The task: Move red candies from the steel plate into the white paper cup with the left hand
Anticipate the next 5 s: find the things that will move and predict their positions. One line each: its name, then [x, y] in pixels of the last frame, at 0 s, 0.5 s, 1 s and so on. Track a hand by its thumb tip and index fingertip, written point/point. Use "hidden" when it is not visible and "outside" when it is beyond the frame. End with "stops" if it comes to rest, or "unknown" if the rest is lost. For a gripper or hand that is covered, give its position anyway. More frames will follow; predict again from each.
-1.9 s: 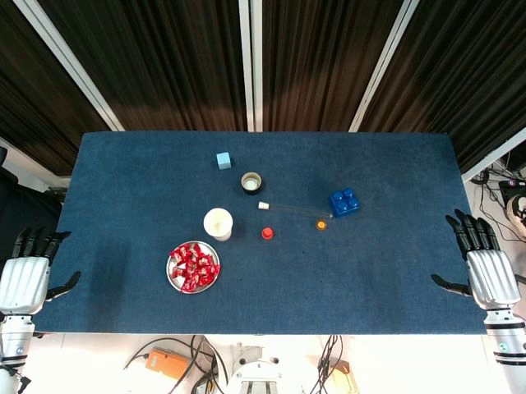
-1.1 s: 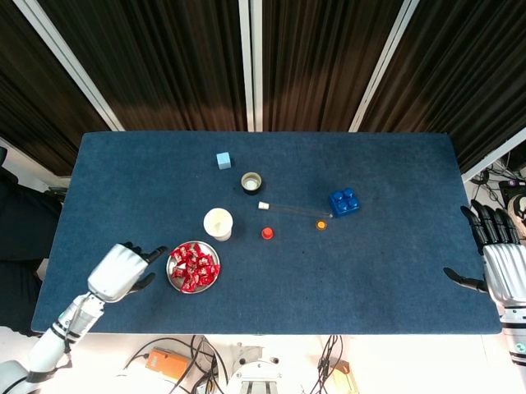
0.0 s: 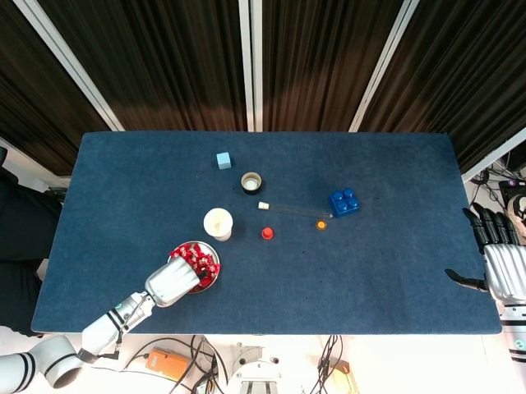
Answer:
red wrapped candy: hidden hidden [197, 240] [210, 217] [216, 224] [219, 230] stops
red wrapped candy: hidden hidden hidden [177, 272] [177, 272] [177, 272] [177, 272] [177, 271] [177, 264] [194, 238] [210, 220]
left robot hand: [206, 273]/[196, 268] [198, 269]/[200, 254] [200, 245]/[206, 229] [210, 223]/[213, 209] [195, 235]/[201, 213] [165, 262]/[170, 236] [174, 280]/[178, 259] [176, 278]/[180, 262] [179, 272]/[182, 257] [195, 245]/[198, 232] [210, 227]/[212, 214]

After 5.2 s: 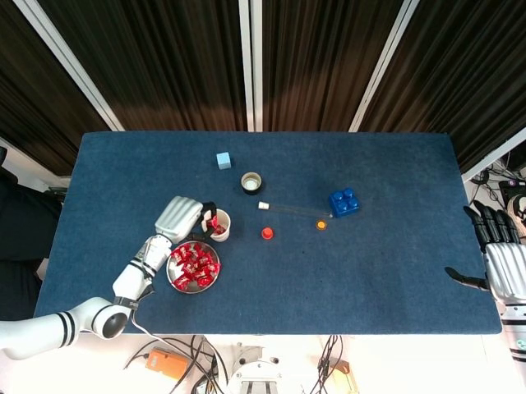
red wrapped candy: [177, 255] [177, 255] [177, 255] [178, 256] [180, 257] [185, 250] [195, 232] [210, 219] [215, 223] [217, 228] [217, 228]
left robot hand: [212, 229]/[214, 215] [204, 231]/[206, 204] [168, 258]/[177, 236] [173, 263]/[181, 245] [177, 264]/[185, 248] [183, 257]/[188, 243] [195, 238]/[198, 225] [212, 224]/[215, 213] [209, 228]/[214, 210] [194, 244]/[202, 222] [183, 261]/[193, 244]

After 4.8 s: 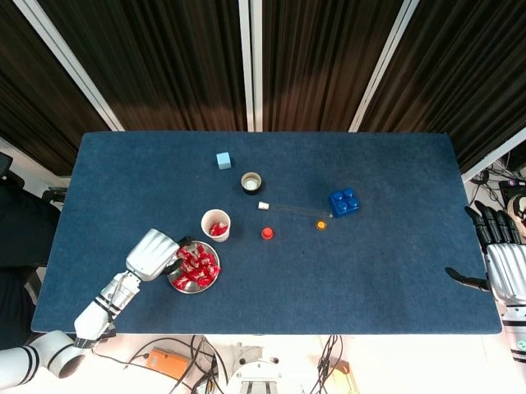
red wrapped candy: [182, 253] [187, 256] [185, 256] [195, 241] [212, 221] [213, 227] stops
red wrapped candy: [181, 282] [181, 282] [181, 282] [181, 282] [181, 282] [181, 282] [181, 282] [181, 282] [181, 282] [177, 278] [173, 276]
red wrapped candy: [187, 268] [187, 268] [187, 268] [187, 268] [187, 268] [187, 268] [187, 268] [187, 268] [187, 269] [181, 269] [176, 270]
left robot hand: [182, 260]/[191, 243] [184, 262]/[196, 245] [183, 262]/[193, 247] [194, 247]/[199, 234] [213, 228]/[215, 216] [209, 229]/[212, 209] [180, 250]/[183, 227] [183, 280]/[187, 255] [190, 290]/[192, 265] [185, 284]/[183, 262] [181, 281]/[178, 262]
right robot hand: [445, 268]/[465, 207] [445, 269]/[464, 208] [445, 269]/[464, 208] [445, 269]/[464, 207] [446, 269]/[465, 207] [445, 268]/[465, 206] [443, 264]/[461, 203] [439, 263]/[455, 201] [437, 263]/[452, 201] stops

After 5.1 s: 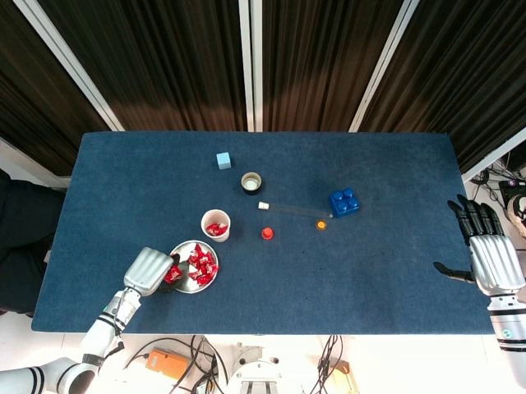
red wrapped candy: [172, 275] [168, 274] [173, 265] [198, 231] [212, 219] [222, 224] stops
red wrapped candy: [175, 270] hidden [174, 264] [173, 263] [173, 263] [173, 263] [173, 263] [173, 263] [173, 263] [173, 265] [181, 250]
left robot hand: [180, 281]/[177, 262] [175, 282]/[178, 263] [178, 273]/[184, 253] [206, 235]/[209, 221] [218, 225]/[219, 208] [224, 231]/[222, 199] [200, 227]/[197, 196] [176, 268]/[175, 244] [170, 277]/[179, 252] [171, 274]/[178, 254] [182, 257]/[184, 241]
right robot hand: [434, 263]/[448, 201] [435, 264]/[449, 202] [436, 264]/[451, 202] [439, 265]/[455, 204] [442, 266]/[459, 204] [441, 266]/[458, 204] [443, 265]/[460, 204] [437, 266]/[454, 204] stops

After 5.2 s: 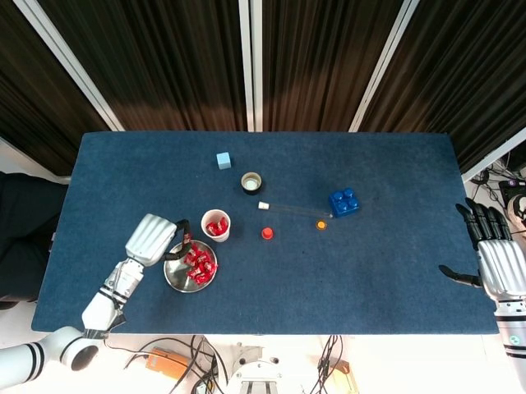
red wrapped candy: [187, 241] [210, 221] stops
red wrapped candy: [194, 250] [194, 250] [194, 250] [194, 250] [193, 247] [193, 245] [196, 242] [212, 220] stops
left robot hand: [188, 247]/[187, 233] [211, 227]/[210, 213] [201, 233]/[201, 204] [190, 257]/[194, 235] [192, 267]/[199, 249] [195, 260]/[198, 244] [200, 249]/[198, 234] [216, 227]/[215, 212] [213, 231]/[216, 197] [189, 241]/[192, 212] [184, 256]/[191, 236]

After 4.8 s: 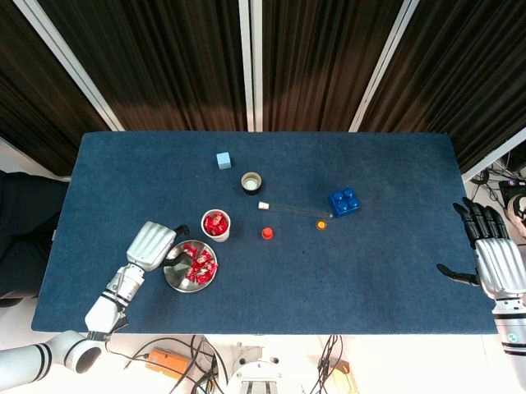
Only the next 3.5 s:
red wrapped candy: [190, 250] [190, 250] [189, 253] [188, 246] [201, 227] [212, 220] stops
left robot hand: [183, 254]/[188, 232] [184, 259]/[196, 241] [188, 260]/[196, 245] [190, 252]/[192, 238] [206, 234]/[207, 221] [215, 230]/[216, 214] [184, 231]/[187, 192] [87, 240]/[74, 200]
right robot hand: [437, 265]/[453, 204] [438, 266]/[455, 204] [438, 267]/[455, 204] [438, 266]/[455, 204] [441, 267]/[458, 205] [443, 268]/[462, 206] [447, 266]/[466, 204] [450, 266]/[471, 204]

